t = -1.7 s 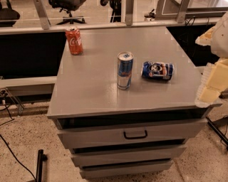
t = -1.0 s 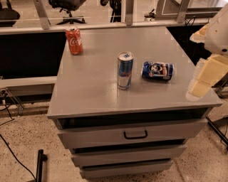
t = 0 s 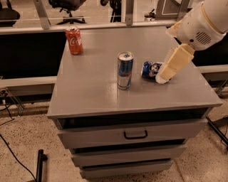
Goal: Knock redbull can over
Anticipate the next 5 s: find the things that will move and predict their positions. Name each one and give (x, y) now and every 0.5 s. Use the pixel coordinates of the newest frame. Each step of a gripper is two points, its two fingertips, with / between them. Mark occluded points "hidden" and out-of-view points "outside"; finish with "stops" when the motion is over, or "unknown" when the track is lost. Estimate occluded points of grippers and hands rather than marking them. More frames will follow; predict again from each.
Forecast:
white robot gripper with yellow fingers: (160, 81)/(167, 32) (147, 78)/(159, 32) (141, 76)/(155, 30) (140, 74)/(154, 28) (139, 72)/(155, 27) (137, 73)/(153, 31) (133, 75)/(149, 35) (129, 78)/(145, 39) (126, 80)/(142, 42) (124, 82)/(140, 45) (123, 79)/(136, 49)

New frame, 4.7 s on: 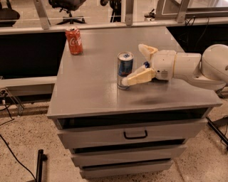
blue and silver Red Bull can: (125, 70) (125, 69) (125, 68) (124, 66) (124, 65) (122, 63) (118, 61) (115, 58) (111, 60) (106, 65) (104, 69)
white robot gripper with yellow fingers: (124, 82)/(140, 46) (122, 77)/(135, 50) (121, 72)/(130, 53) (120, 68)/(127, 55) (119, 67)/(126, 54) (117, 66)/(124, 53) (113, 63)/(118, 49) (109, 61)/(113, 46) (105, 64)/(106, 49) (101, 70)/(101, 54) (99, 74)/(98, 59)

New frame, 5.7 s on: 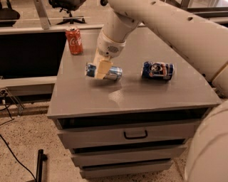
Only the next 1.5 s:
blue and silver Red Bull can: (104, 72) (102, 68) (101, 64) (100, 61)
white robot gripper with yellow fingers: (98, 78)/(96, 63) (101, 81)/(98, 58) (104, 85)/(100, 53) (107, 87)/(101, 50)

